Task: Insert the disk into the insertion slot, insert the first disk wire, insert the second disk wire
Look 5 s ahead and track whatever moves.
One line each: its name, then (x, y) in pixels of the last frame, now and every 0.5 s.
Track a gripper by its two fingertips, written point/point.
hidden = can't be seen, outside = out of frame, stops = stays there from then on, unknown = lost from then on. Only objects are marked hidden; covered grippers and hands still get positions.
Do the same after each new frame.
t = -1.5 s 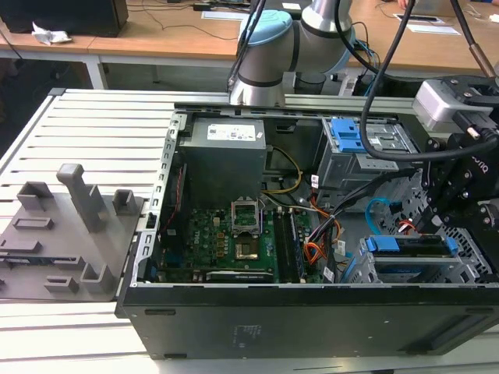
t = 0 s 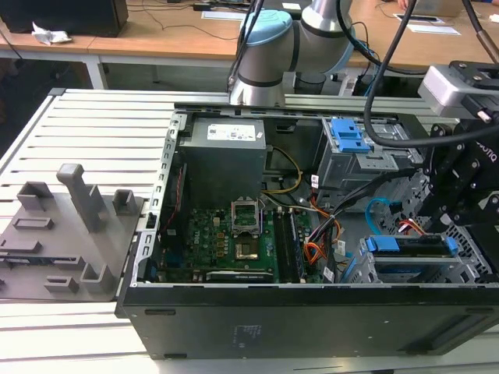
gripper: (426, 211)/(434, 224) (423, 206)/(431, 219) (414, 199)/(422, 212) (404, 198)/(411, 211) (401, 194)/(408, 207) (392, 193)/(399, 205) (386, 196)/(393, 208) (389, 198)/(396, 210) (389, 198)/(396, 209) (392, 202)/(394, 205) (397, 202)/(399, 205)

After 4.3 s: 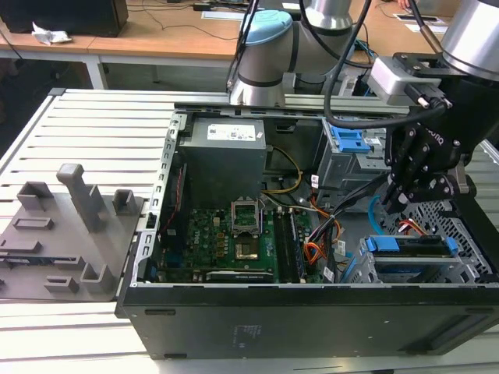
gripper: (392, 202)/(394, 205) (393, 202)/(395, 205) (399, 202)/(401, 205) (399, 202)/(401, 206) (399, 202)/(400, 206) (399, 202)/(400, 206) (400, 205)/(402, 209) (403, 210)/(405, 214) (405, 214)/(407, 218) (407, 218)/(409, 222) (408, 221)/(409, 225)

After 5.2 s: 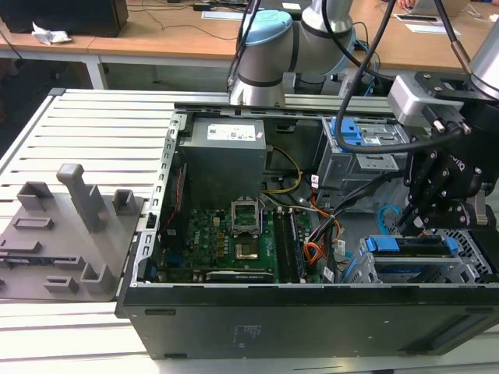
gripper: (408, 222)/(409, 226) (407, 225)/(409, 229) (407, 227)/(408, 231) (409, 228)/(411, 233) (412, 228)/(414, 232) (413, 228)/(415, 232) (414, 228)/(416, 232) (414, 229)/(416, 233) stops

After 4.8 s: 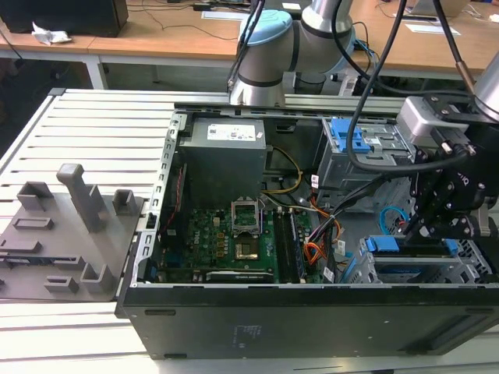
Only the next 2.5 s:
gripper: (413, 232)/(415, 236) (412, 232)/(414, 237) (416, 223)/(421, 232) (428, 210)/(428, 210) (418, 210)/(418, 211) (418, 210)/(418, 211)

